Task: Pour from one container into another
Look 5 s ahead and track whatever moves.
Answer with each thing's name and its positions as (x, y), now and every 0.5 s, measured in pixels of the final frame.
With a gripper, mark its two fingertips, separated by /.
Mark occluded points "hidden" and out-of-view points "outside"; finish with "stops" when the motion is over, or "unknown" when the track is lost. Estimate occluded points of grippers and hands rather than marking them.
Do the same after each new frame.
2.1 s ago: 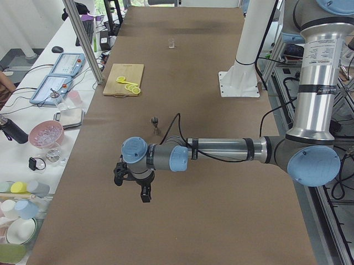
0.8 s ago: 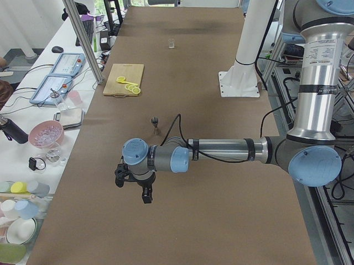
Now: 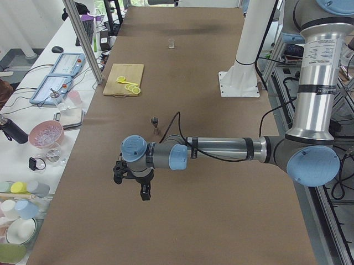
robot's left gripper: (148, 196)/(150, 177) (148, 195)/(149, 175) (149, 192)/(150, 173) (149, 191)/(150, 172) (153, 184)/(151, 165) (160, 165)/(155, 148) (168, 137)/(161, 122) (173, 120)/(165, 107) (178, 113)/(170, 100) (180, 114)/(175, 102) (179, 118)/(175, 107)
robot's right gripper: (178, 6)/(176, 3) (178, 9)/(176, 6) (179, 11)/(176, 8) (186, 13)/(181, 11) (189, 14)/(182, 14) (189, 16)/(181, 15) (183, 19)/(175, 18) (180, 26)/(171, 24) (178, 33)/(169, 31) (177, 36)/(168, 34) (179, 37)/(170, 36)

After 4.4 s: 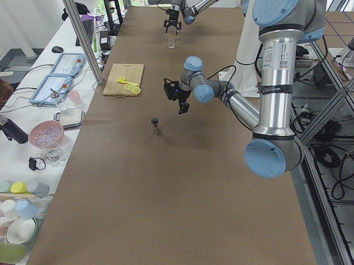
robot's left gripper: (180, 114)/(175, 102) (179, 118)/(175, 106) (176, 121)/(171, 109) (173, 122)/(169, 111) (171, 122)/(167, 110) (171, 122)/(168, 110) (173, 122)/(170, 110) (175, 125)/(173, 113) (174, 126)/(172, 115) stops
robot's right gripper: (177, 36)/(168, 34) (179, 37)/(170, 36) (179, 36)/(170, 35) (178, 37)/(168, 36) (177, 39)/(167, 38) (177, 42)/(167, 40) stops

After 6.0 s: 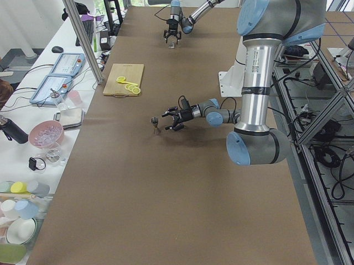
steel jigger: (155, 126) (155, 126) (155, 126) (155, 126) (155, 126) (155, 123) (154, 120) (154, 117) (153, 104) (153, 91) (160, 84)
small clear glass cup: (171, 44) (171, 44) (171, 44) (172, 44) (173, 44) (173, 44) (173, 44) (173, 43) (169, 41) (165, 40) (162, 38)
robot's left gripper: (164, 128)/(161, 116) (160, 128)/(156, 117) (157, 131)/(154, 120) (155, 133)/(152, 121) (153, 132)/(150, 122) (152, 131)/(149, 123) (151, 128)/(150, 125) (149, 122)/(148, 119) (146, 107)/(146, 105) (149, 93)/(149, 92) (157, 82)/(159, 80)
robot's right gripper: (178, 45)/(168, 44) (178, 46)/(168, 45) (179, 47)/(169, 46) (179, 47)/(169, 46) (178, 47)/(170, 47) (177, 48)/(170, 47) (176, 48)/(171, 47) (176, 47)/(171, 47) (173, 45)/(167, 44) (168, 44)/(163, 43) (166, 43)/(160, 42)

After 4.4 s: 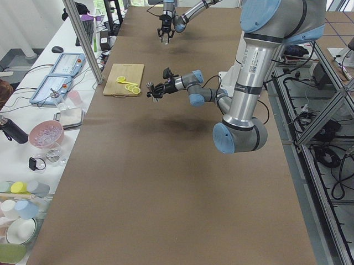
steel jigger: (152, 92) (159, 85) (165, 78) (172, 71) (175, 69) (179, 67) (183, 66) stops
small clear glass cup: (165, 40) (162, 38) (160, 37) (157, 36) (156, 37) (155, 37) (155, 38) (158, 37) (162, 35) (165, 35) (168, 35)
robot's left gripper: (148, 96)/(148, 94) (156, 83)/(157, 81) (164, 75)/(165, 74) (169, 72)/(171, 71) (172, 68)/(175, 67) (178, 69)/(181, 68) (181, 67)/(184, 67) stops
robot's right gripper: (169, 44)/(163, 43) (166, 43)/(160, 42) (163, 43)/(157, 42) (160, 40)/(154, 39) (158, 39)/(152, 38) (158, 42)/(152, 40) (158, 44)/(152, 42) (160, 43)/(154, 41) (166, 40)/(160, 39) (171, 40)/(164, 38) (172, 41)/(166, 40)

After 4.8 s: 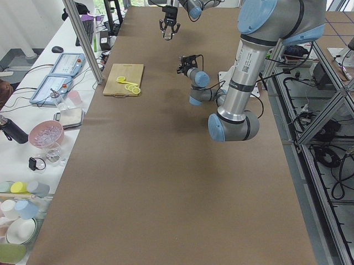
small clear glass cup: (168, 35) (168, 36) (168, 38) (168, 40) (170, 41) (172, 43) (175, 45) (178, 48) (179, 47) stops
robot's right gripper: (172, 41)/(165, 40) (172, 43)/(165, 41) (171, 44)/(165, 43) (172, 45)/(165, 44) (174, 47)/(167, 46) (175, 49)/(168, 48) (178, 51)/(171, 50) (181, 53)/(175, 52) (183, 53)/(176, 52) stops

